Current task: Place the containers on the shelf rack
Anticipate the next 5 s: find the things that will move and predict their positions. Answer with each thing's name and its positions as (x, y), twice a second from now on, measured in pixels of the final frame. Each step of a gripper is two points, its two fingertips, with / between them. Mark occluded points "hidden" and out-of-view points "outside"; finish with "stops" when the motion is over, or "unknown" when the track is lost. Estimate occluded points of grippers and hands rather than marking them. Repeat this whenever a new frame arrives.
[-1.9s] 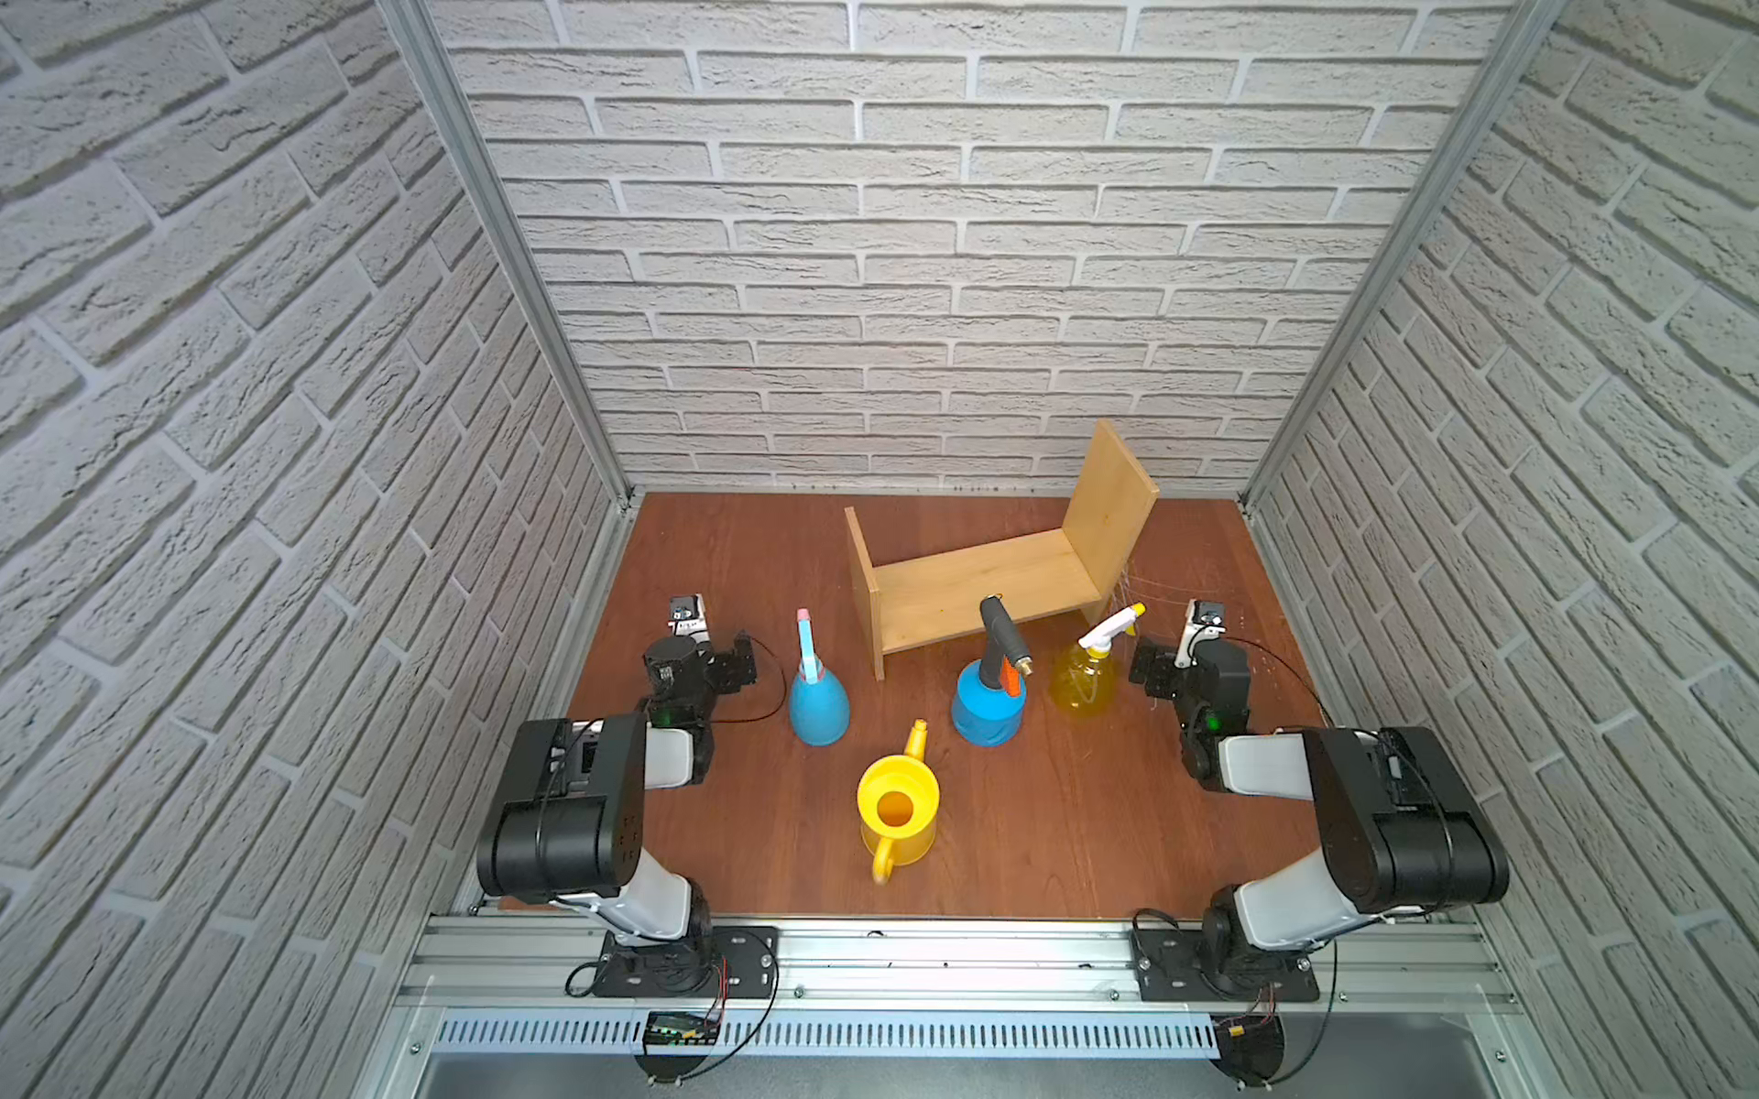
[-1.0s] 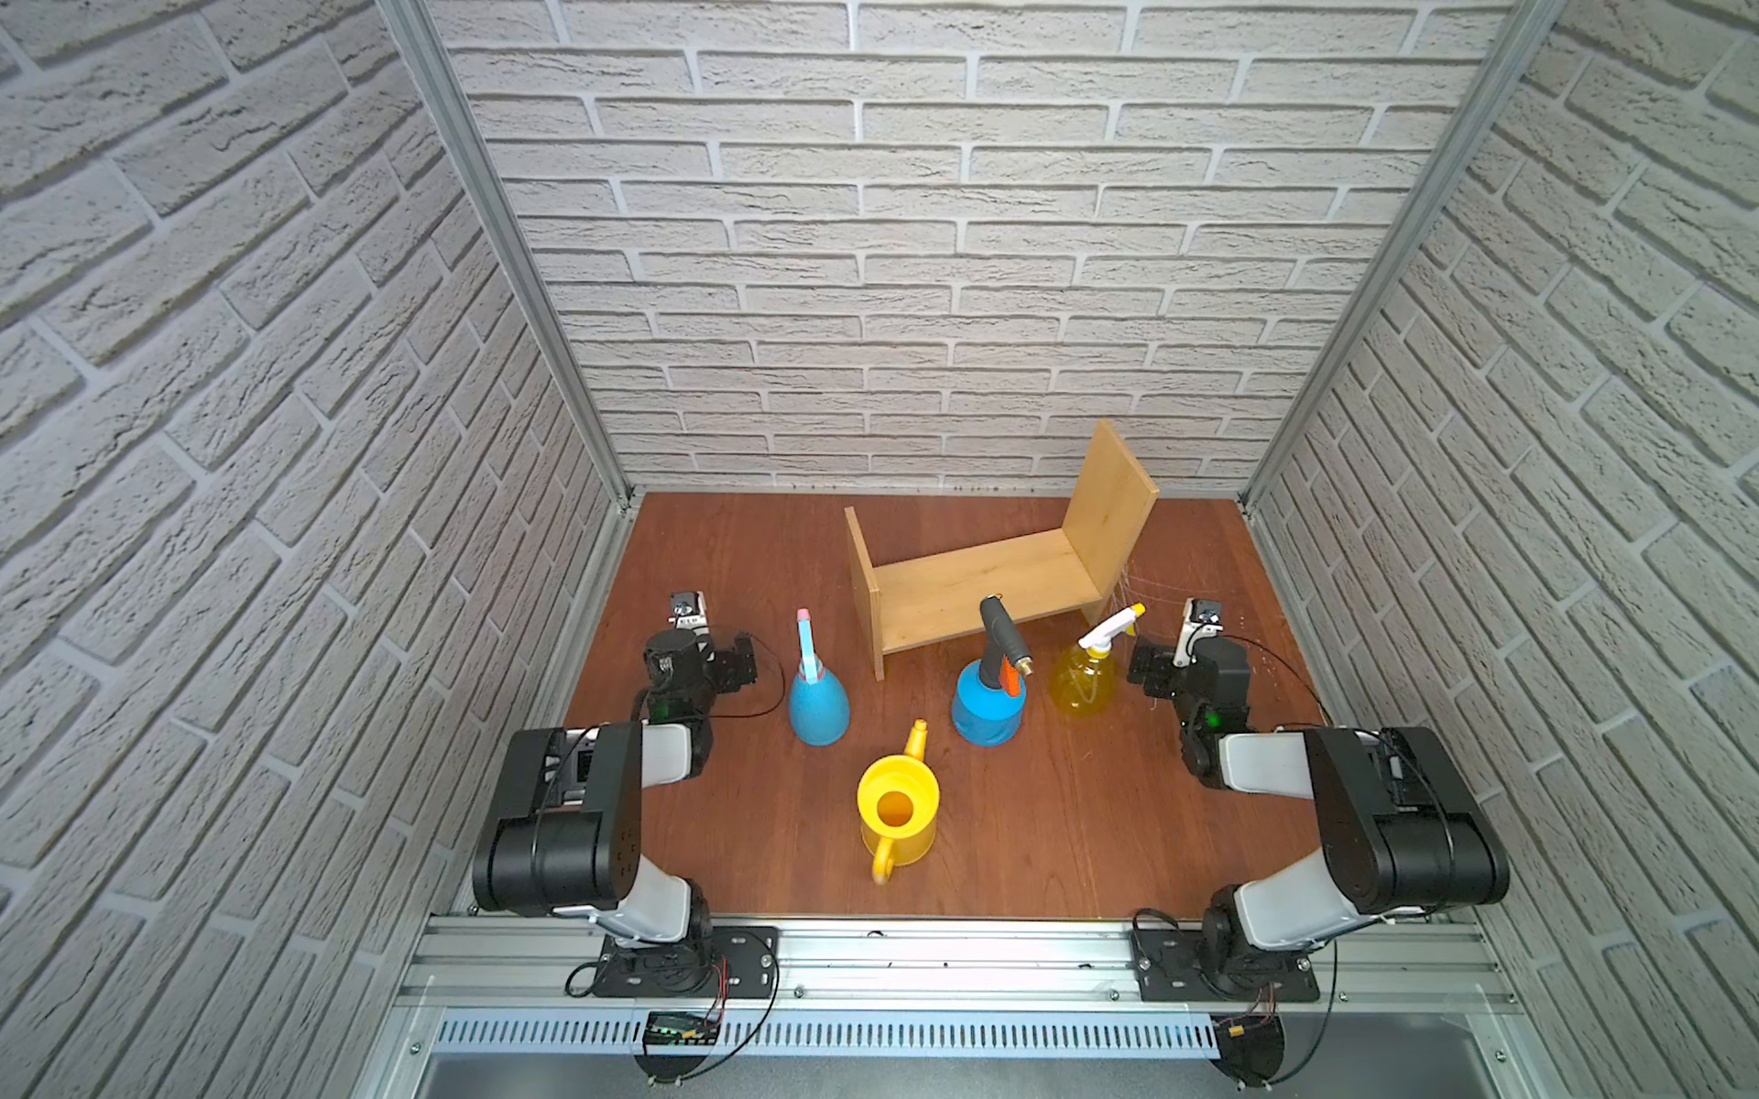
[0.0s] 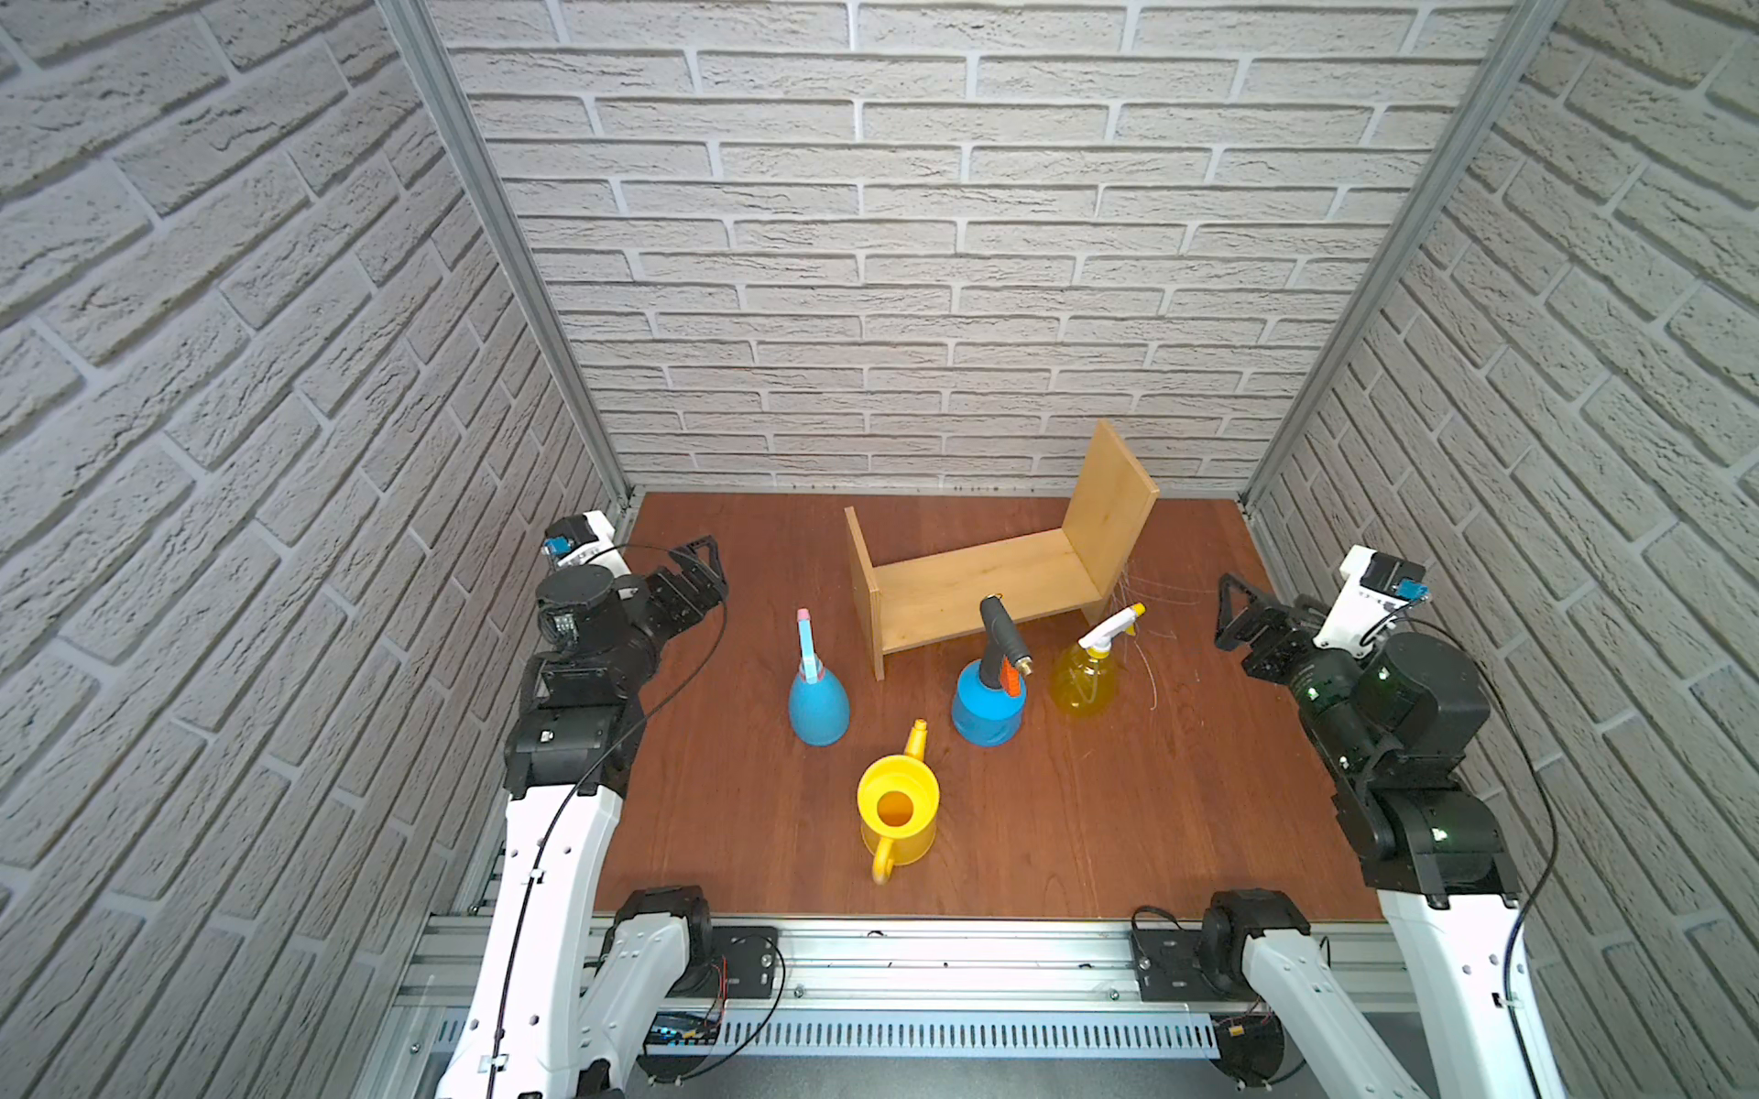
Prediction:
blue pump sprayer with black head: (992, 684) (992, 684) (992, 684) (992, 684) (985, 671) (958, 606) (912, 566) stops
robot's left gripper: (656, 577)/(711, 543) (809, 604)/(858, 586) (822, 604)/(872, 584) (807, 603)/(861, 585) (805, 600)/(862, 586) (752, 592)/(820, 580) (731, 596)/(803, 582) (735, 590)/(807, 576) (730, 590)/(803, 577) (730, 614)/(799, 598) (728, 624)/(794, 604)
robot's right gripper: (1222, 576)/(1293, 597) (1072, 633)/(1128, 631) (995, 640)/(1044, 630) (987, 638)/(1019, 631) (987, 638)/(1009, 632) (977, 545)/(999, 539) (922, 515)/(943, 510) (897, 521)/(933, 510) (882, 507)/(944, 485) (944, 627)/(995, 584) (907, 629)/(946, 607)

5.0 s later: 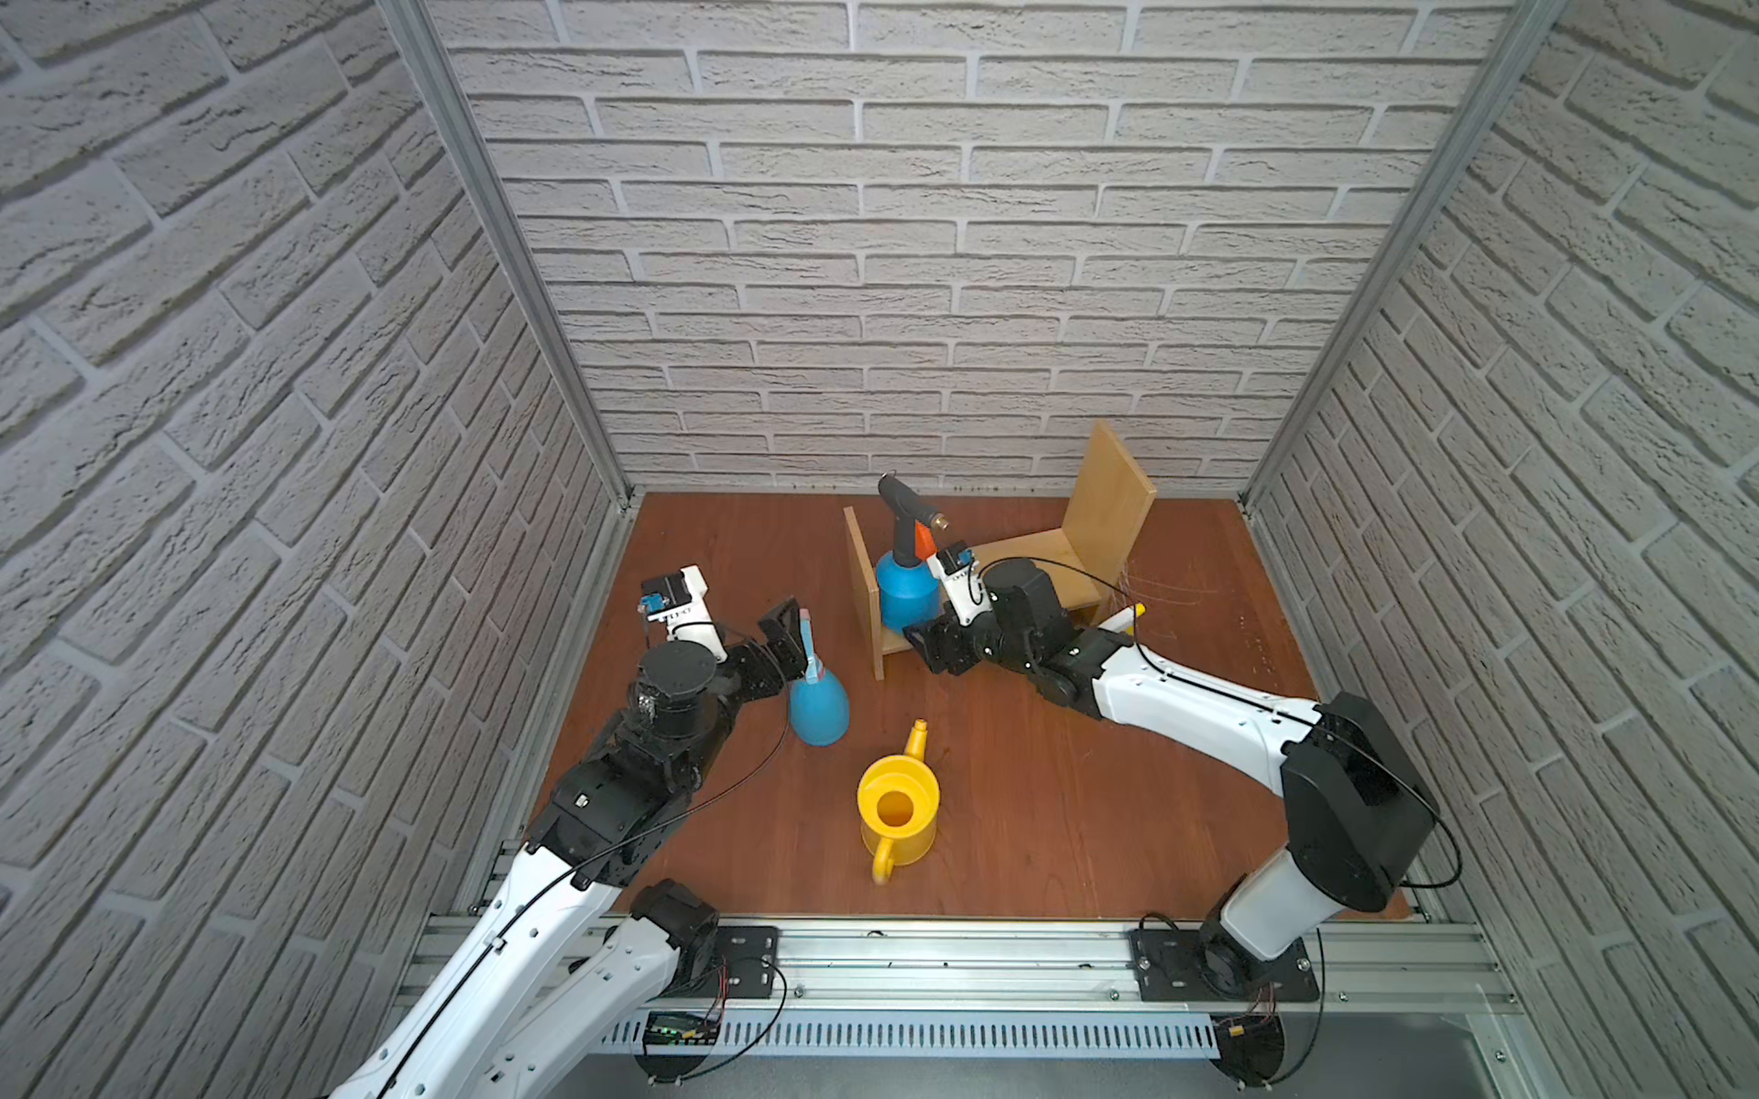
light blue spray bottle: (816, 695) (816, 695) (816, 695) (816, 695) (816, 695) (816, 695) (816, 695) (816, 695) (812, 695) (801, 693) (855, 711)
robot's left gripper: (728, 624)/(794, 604) (719, 628)/(784, 606) (717, 627)/(782, 606) (717, 627)/(782, 605) (719, 633)/(784, 610) (726, 658)/(781, 628) (762, 642)/(808, 630) (790, 639)/(827, 635) (805, 646)/(821, 644) (795, 643)/(807, 644) (825, 674)/(832, 686)
robot's right gripper: (907, 629)/(946, 607) (901, 595)/(936, 583) (892, 580)/(926, 569) (891, 581)/(926, 570) (905, 587)/(942, 574) (966, 588)/(1014, 567) (982, 620)/(1030, 603) (980, 629)/(1026, 611) (980, 637)/(1027, 615) (983, 636)/(1031, 610) (971, 699)/(984, 624)

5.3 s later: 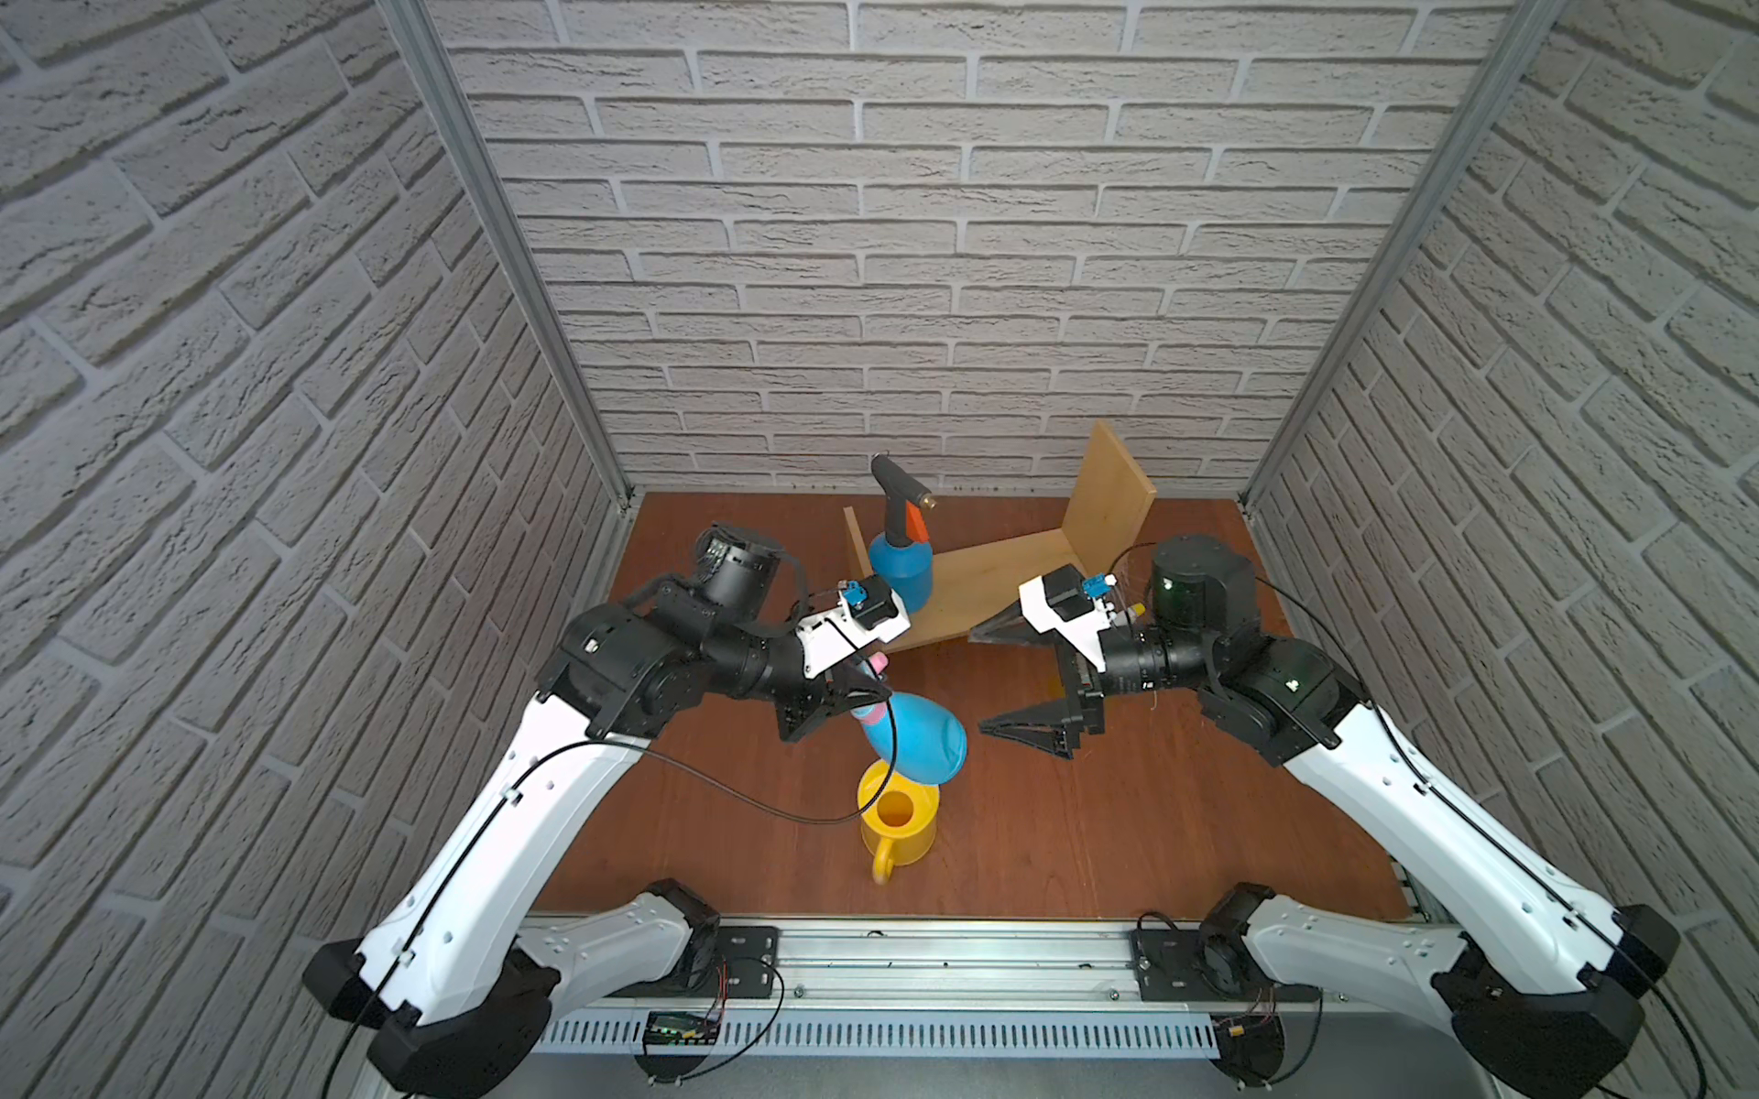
light blue spray bottle: (907, 728) (971, 707) (983, 699) (981, 705) (982, 714) (984, 714) (984, 714) (983, 715) (982, 720) (990, 687) (1006, 592)
robot's left gripper: (889, 679)/(893, 693) (982, 654)/(984, 666) (1008, 651)/(1010, 662) (1011, 659)/(1013, 673) (1017, 636)/(1025, 681) (915, 618)/(970, 668) (850, 612)/(915, 640) (846, 613)/(911, 639) (846, 612)/(910, 639) (820, 593)/(889, 613) (795, 604)/(859, 599)
robot's right gripper: (980, 724)/(973, 637) (1058, 674)/(1113, 621) (1123, 645)/(1197, 622) (1123, 643)/(1197, 622) (1116, 651)/(1189, 623) (1025, 721)/(1053, 656) (1015, 701)/(1028, 656) (1002, 696)/(1008, 663) (1000, 687)/(1002, 677) (1026, 650)/(1031, 638) (1028, 532)/(1040, 527)

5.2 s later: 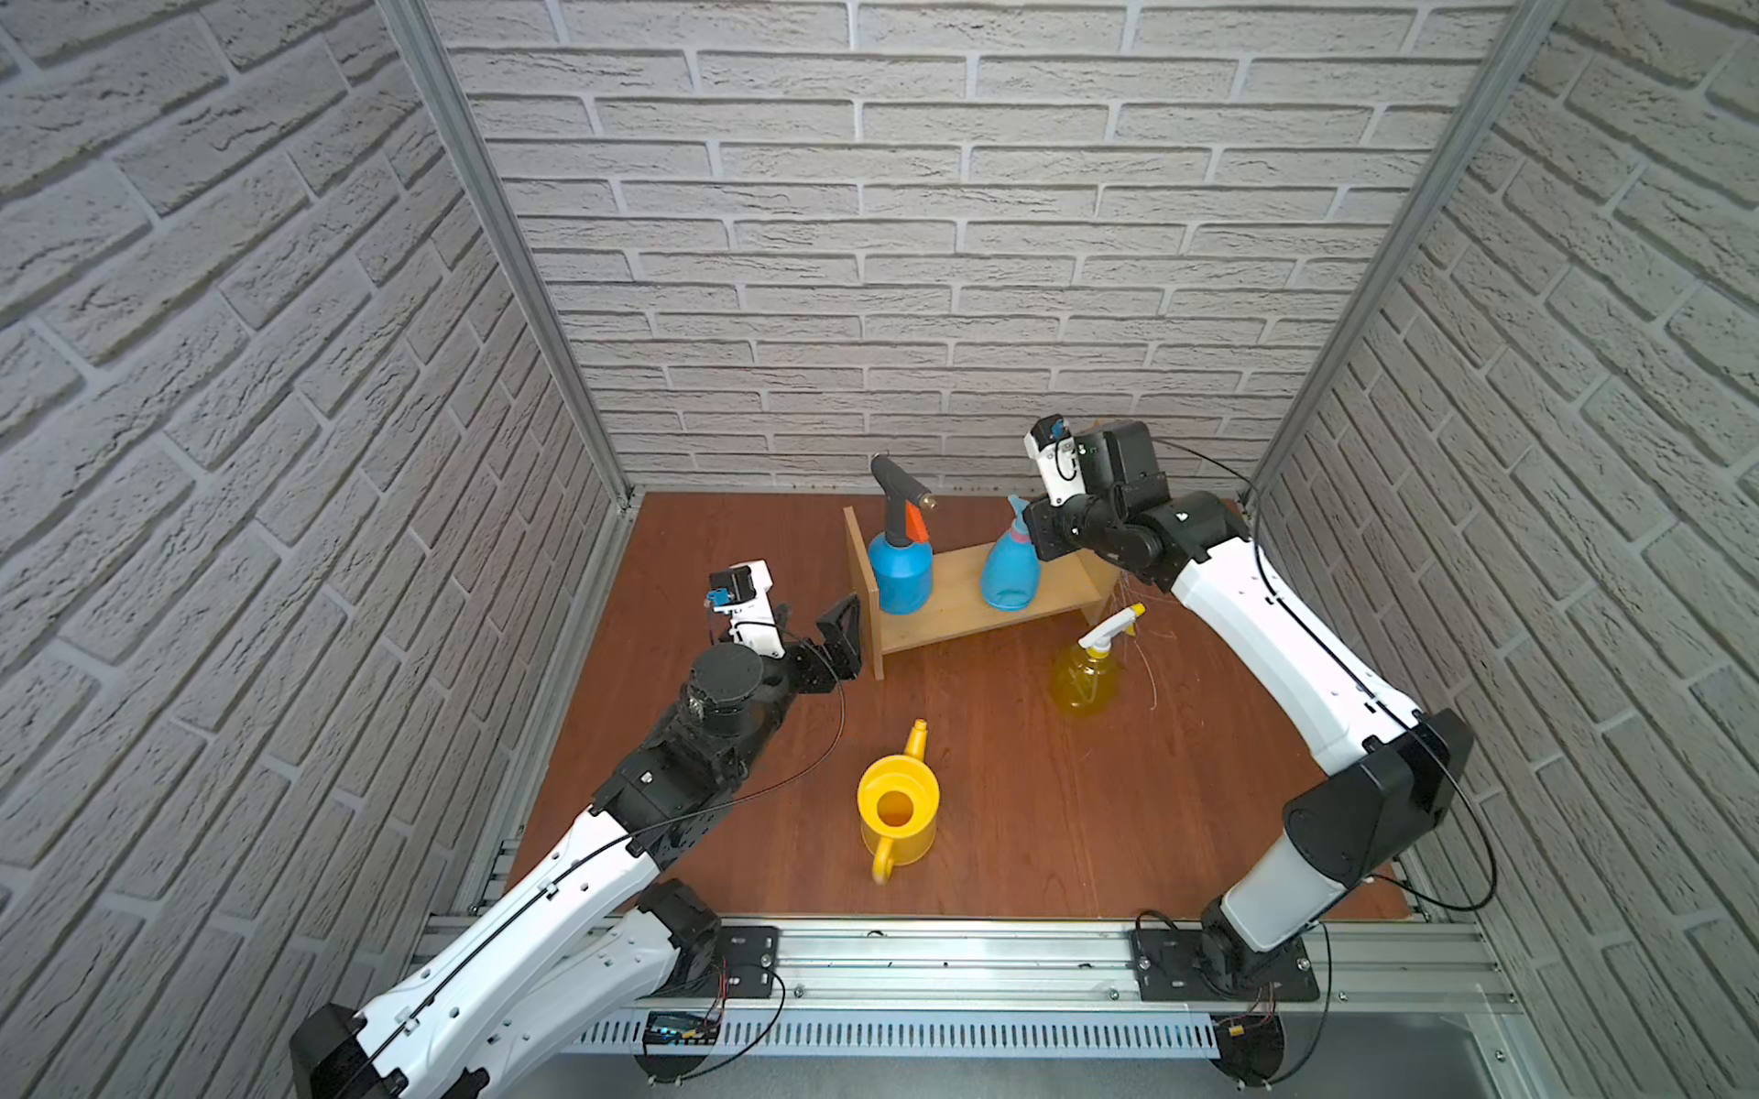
light blue spray bottle: (1011, 560) (1022, 538) (1018, 526) (1010, 525) stops
robot's left gripper: (792, 606)/(855, 599) (787, 609)/(850, 602) (776, 609)/(839, 602) (776, 609)/(839, 602) (777, 610)/(840, 602) (778, 609)/(842, 602) (776, 611)/(839, 604) (781, 612)/(843, 606) (818, 625)/(872, 623) (813, 664)/(867, 657) (778, 700)/(832, 684)
robot's right gripper: (1026, 516)/(1038, 512) (1028, 491)/(1040, 488) (1027, 477)/(1039, 476) (1018, 474)/(1029, 473) (1011, 478)/(1023, 476) (1014, 487)/(1026, 485) (1003, 490)/(1035, 484) (1018, 478)/(1078, 468) (1071, 587)/(1131, 570) (936, 783)/(996, 755) (906, 807)/(974, 782)

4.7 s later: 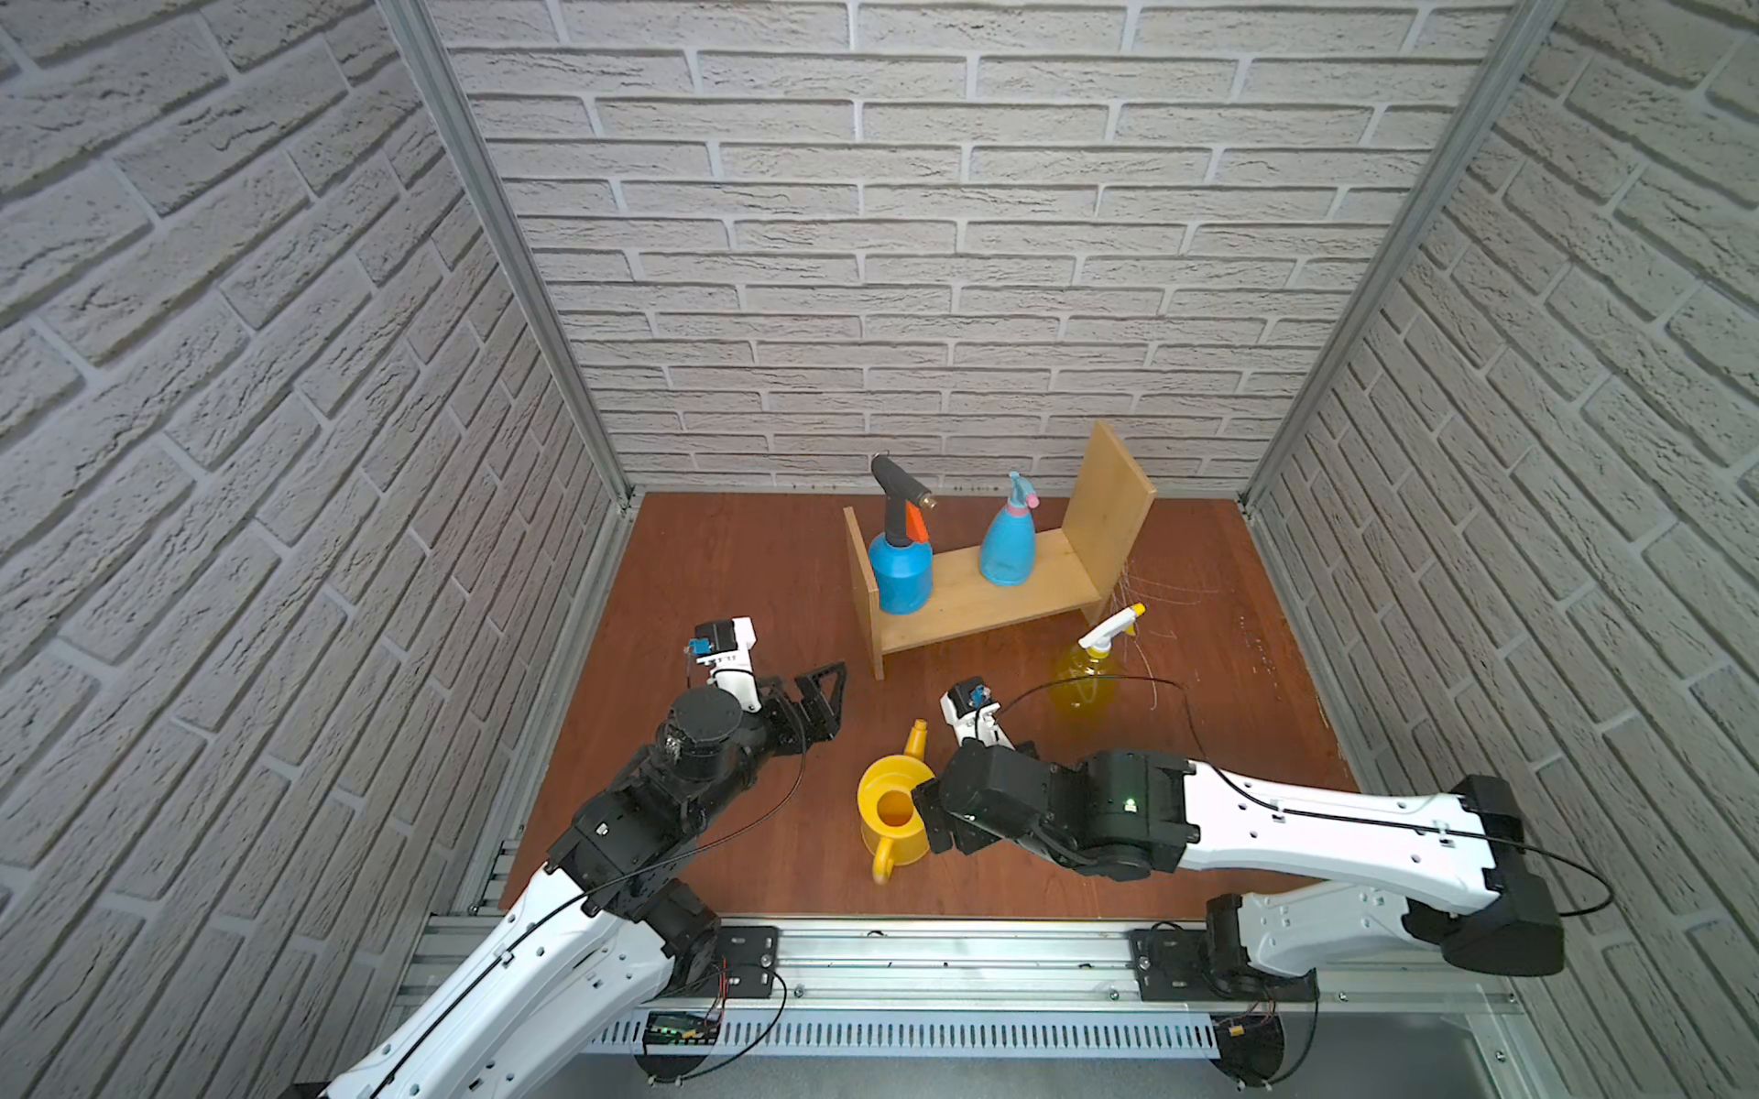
yellow watering can: (899, 805) (899, 805) (927, 786) (960, 763) (963, 760) (962, 760) (980, 739) (1002, 677) (994, 621) (972, 585) (965, 571)
robot's right gripper: (916, 794)/(985, 767) (904, 811)/(971, 788) (934, 783)/(977, 769) (983, 743)/(1032, 726) (975, 818)/(1020, 790) (981, 810)/(1001, 800) (993, 807)/(1005, 799) (1040, 717)/(1054, 713) (1013, 654)/(1027, 650) (983, 617)/(996, 613) (974, 600)/(988, 596)

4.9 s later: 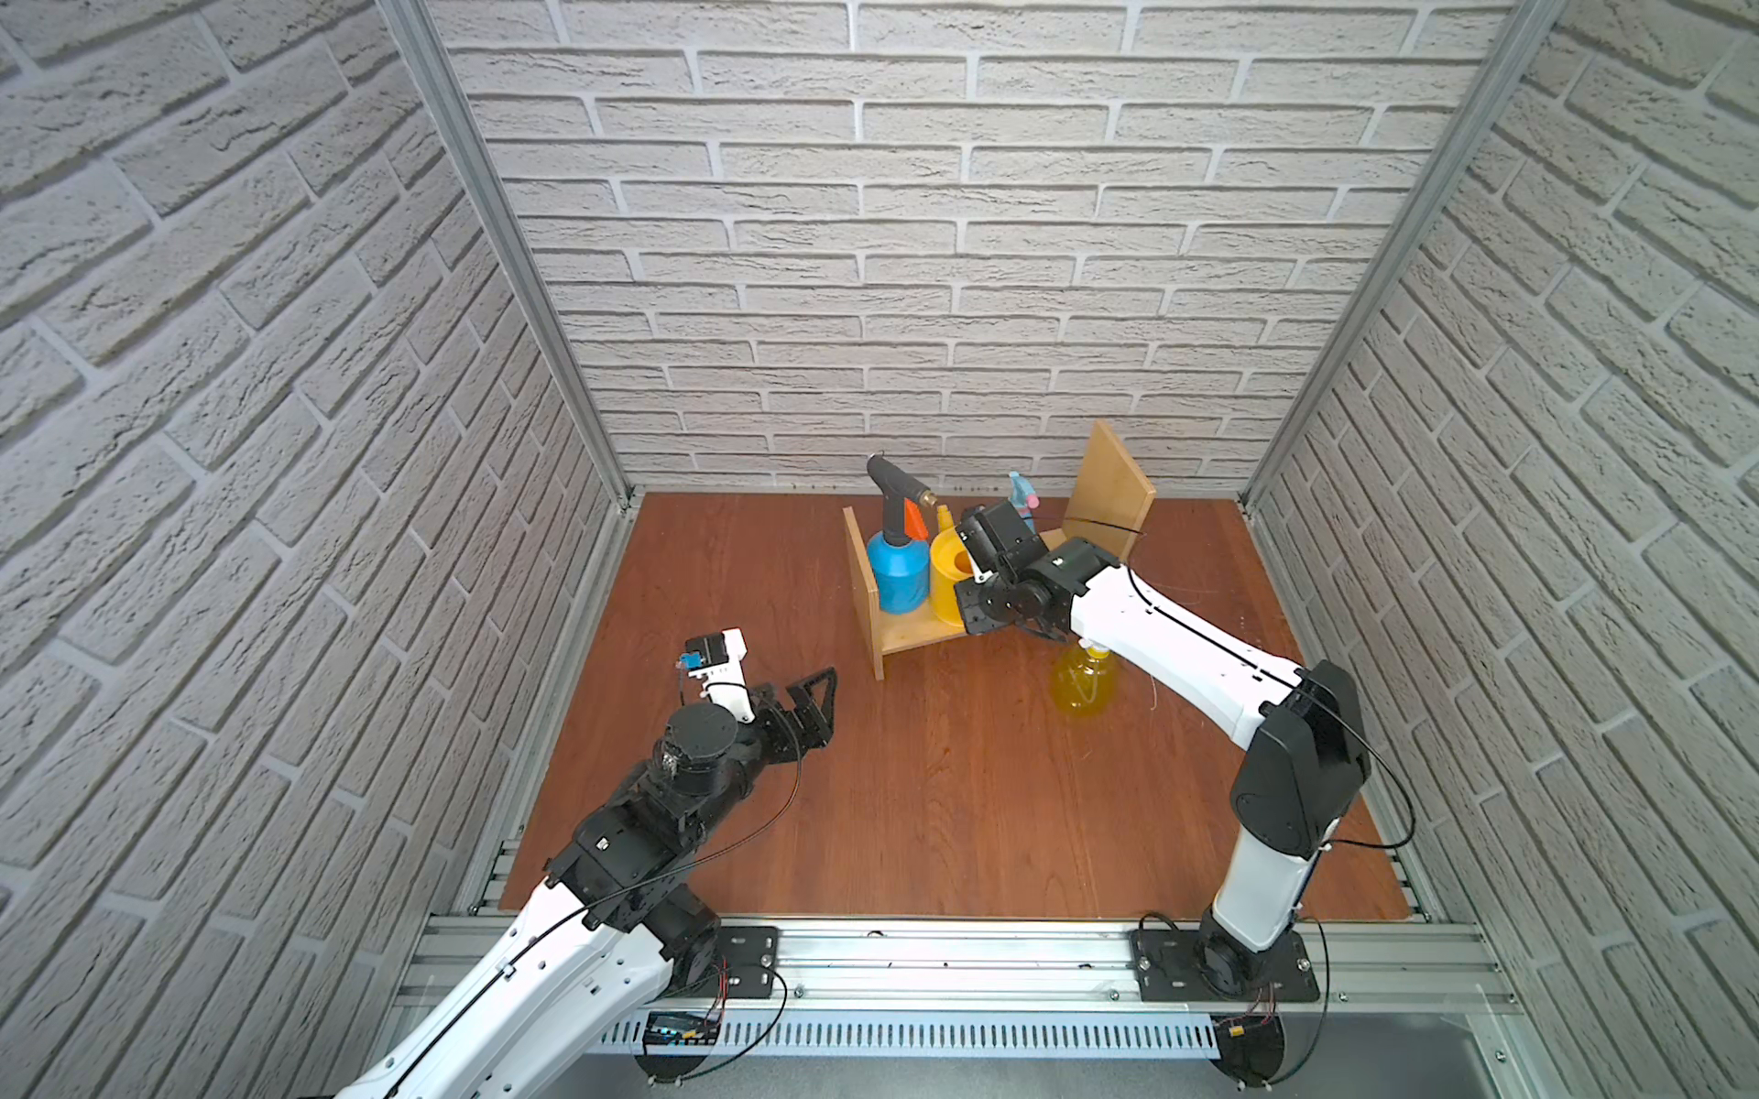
translucent yellow spray bottle: (1088, 668) (1088, 668) (1088, 668) (1088, 668) (1088, 668) (1088, 668) (1088, 670) (1086, 679) (1066, 717) (995, 794) (981, 816)
robot's left gripper: (780, 684)/(836, 672) (780, 684)/(836, 672) (832, 665)/(881, 667) (979, 673)/(1034, 704) (981, 675)/(1040, 706) (973, 668)/(1033, 699) (967, 666)/(1027, 696) (960, 664)/(1021, 694) (926, 665)/(983, 714) (912, 701)/(949, 774) (973, 736)/(986, 785)
robot's right gripper: (975, 603)/(988, 599) (968, 601)/(1003, 592) (1054, 639)/(1090, 633) (1123, 680)/(1155, 700) (1113, 618)/(1154, 650) (1103, 606)/(1138, 628) (1102, 615)/(1127, 628) (1105, 633)/(1119, 639) (1105, 681)/(1118, 680) (1027, 771)/(1028, 757) (1015, 788)/(1014, 772)

